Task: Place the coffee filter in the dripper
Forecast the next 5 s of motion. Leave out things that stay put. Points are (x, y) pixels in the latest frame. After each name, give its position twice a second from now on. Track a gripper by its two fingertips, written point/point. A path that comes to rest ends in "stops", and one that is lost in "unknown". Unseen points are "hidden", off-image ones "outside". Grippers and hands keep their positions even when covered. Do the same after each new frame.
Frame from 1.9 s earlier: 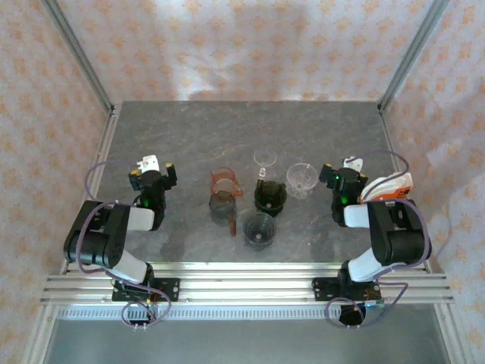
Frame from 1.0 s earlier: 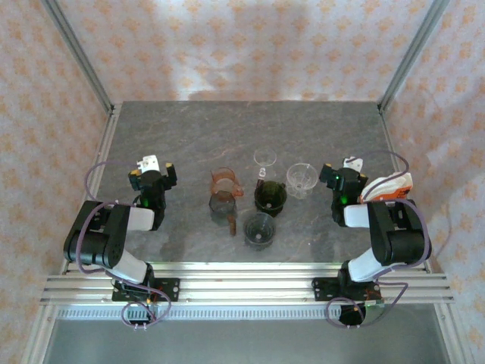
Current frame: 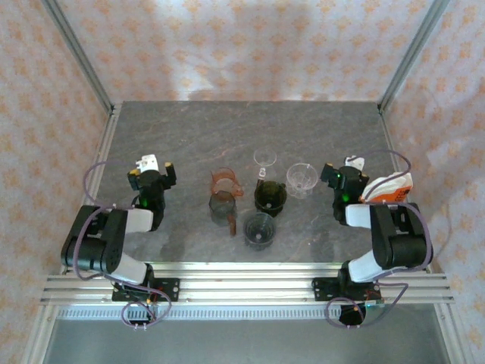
smoky gray dripper: (259, 230) (259, 230) (259, 230) (259, 230) (259, 230) (258, 228) (257, 226) (256, 227) (260, 214) (265, 203) (265, 201)
glass server with wooden handle: (223, 209) (223, 209) (223, 209) (223, 209) (223, 209) (223, 209) (223, 209) (223, 209) (225, 210) (235, 219) (243, 226)
robot's left gripper: (138, 170)/(165, 164) (118, 161)/(142, 144) (127, 176)/(139, 154) (174, 179)/(187, 168) (205, 207)/(216, 203) (206, 206)/(217, 203) (205, 198)/(217, 195) (201, 196)/(213, 193) (208, 201)/(215, 200) (220, 209)/(222, 209) (230, 216)/(237, 216)
robot's right gripper: (332, 166)/(357, 174) (349, 143)/(371, 160) (297, 154)/(321, 165) (234, 190)/(253, 187) (242, 197)/(262, 195) (267, 213)/(285, 214) (271, 218)/(277, 218) (269, 218)/(270, 218) (273, 205)/(273, 205) (286, 195)/(286, 195) (286, 191)/(286, 191)

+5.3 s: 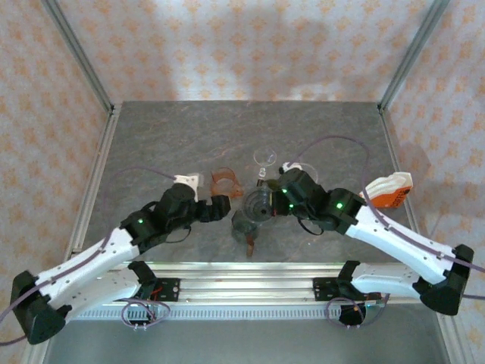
smoky gray dripper: (260, 205) (239, 213) (242, 215) stops
orange box of coffee filters: (386, 190) (386, 190) (386, 190) (386, 190) (386, 190) (386, 190) (386, 190) (386, 190) (378, 187) (368, 180) (331, 152)
robot's left gripper: (205, 202)/(228, 201) (184, 199)/(209, 196) (182, 201)/(208, 197) (183, 202)/(208, 199) (183, 203)/(208, 199) (183, 207)/(209, 204) (185, 211)/(210, 209) (191, 212)/(216, 211) (193, 211)/(217, 209) (193, 211)/(217, 209) (196, 212)/(221, 211)
robot's right gripper: (275, 196)/(275, 196) (253, 202)/(253, 202) (257, 205)/(257, 205) (254, 205)/(264, 205) (268, 191)/(288, 193) (363, 179)/(376, 193) (374, 190)/(383, 201) (376, 192)/(385, 201) (381, 196)/(383, 199) (373, 188)/(373, 188) (339, 160)/(339, 160)

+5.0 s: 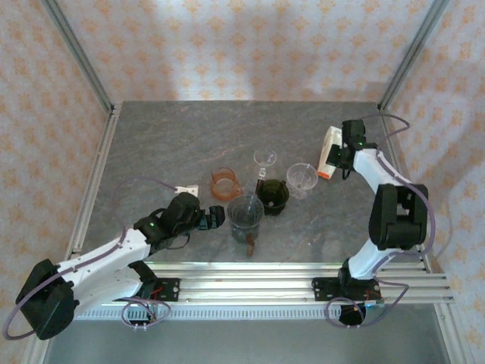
orange box of coffee filters: (331, 152) (318, 148) stops
robot's left gripper: (196, 212)/(221, 211) (203, 214)/(227, 212) (206, 212)/(229, 210) stops
robot's right gripper: (338, 160)/(338, 160) (326, 152)/(327, 152) (327, 153)/(336, 155) (318, 134)/(325, 138) (317, 133)/(322, 136) (318, 139)/(320, 140) (317, 136)/(317, 136) (321, 136)/(321, 136) (317, 136)/(322, 139) (317, 138)/(320, 140) (319, 140)/(319, 140)

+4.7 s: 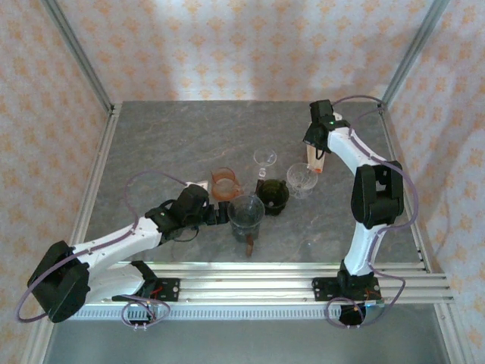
white paper coffee filter: hidden hidden hidden hidden hidden (319, 144) (327, 142) (311, 145) (276, 181) (258, 201) (252, 207)
robot's left gripper: (207, 212)/(231, 209) (208, 211)/(231, 208) (208, 211)/(231, 208) (208, 211)/(231, 208) (208, 211)/(231, 208) (208, 211)/(232, 208) (208, 204)/(231, 201) (197, 207)/(222, 202) (179, 202)/(204, 196) (184, 200)/(208, 194) (190, 202)/(212, 196)
robot's right gripper: (318, 141)/(318, 141) (318, 139)/(320, 140) (318, 136)/(323, 138) (317, 135)/(321, 137) (320, 137)/(320, 137) (322, 132)/(322, 132) (334, 128)/(334, 128) (313, 134)/(313, 134) (278, 169)/(278, 169) (256, 188)/(256, 188) (237, 196)/(237, 196)

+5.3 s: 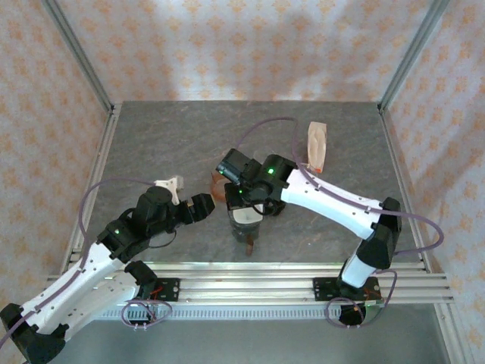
robot's left gripper: (195, 206)/(213, 200) (207, 208)/(222, 205) (212, 204)/(234, 204) (214, 207)/(236, 208) (213, 208)/(230, 207) (212, 208)/(230, 207) (212, 210)/(230, 209) (212, 209)/(232, 207) (218, 205)/(234, 204) (213, 207)/(227, 205) (212, 208)/(227, 206)
robot's right gripper: (236, 200)/(236, 200) (241, 197)/(251, 196) (256, 203)/(269, 202) (256, 204)/(269, 203) (260, 205)/(274, 204) (257, 199)/(273, 198) (262, 204)/(275, 203) (264, 204)/(274, 204) (264, 205)/(274, 204) (263, 205)/(275, 204) (246, 201)/(264, 199)

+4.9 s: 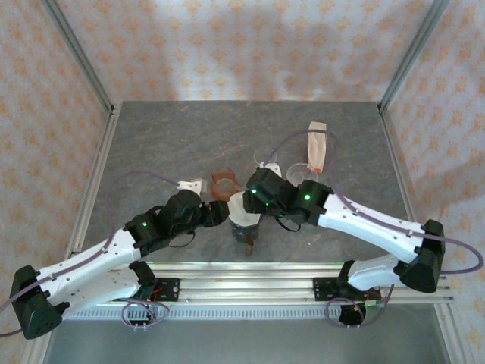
robot's left gripper: (212, 208)/(227, 206) (212, 208)/(227, 206) (213, 208)/(227, 206) (211, 208)/(230, 205) (214, 209)/(230, 207) (214, 210)/(230, 208) (214, 210)/(230, 208) (213, 210)/(230, 207) (209, 206)/(228, 202) (184, 206)/(205, 201) (179, 213)/(200, 207)
robot's right gripper: (249, 199)/(266, 198) (248, 209)/(265, 205) (248, 212)/(265, 208) (248, 213)/(264, 209) (248, 213)/(264, 209) (248, 207)/(265, 203) (262, 209)/(280, 207) (263, 204)/(282, 202) (281, 205)/(299, 206) (284, 225)/(301, 225) (276, 232)/(291, 231)

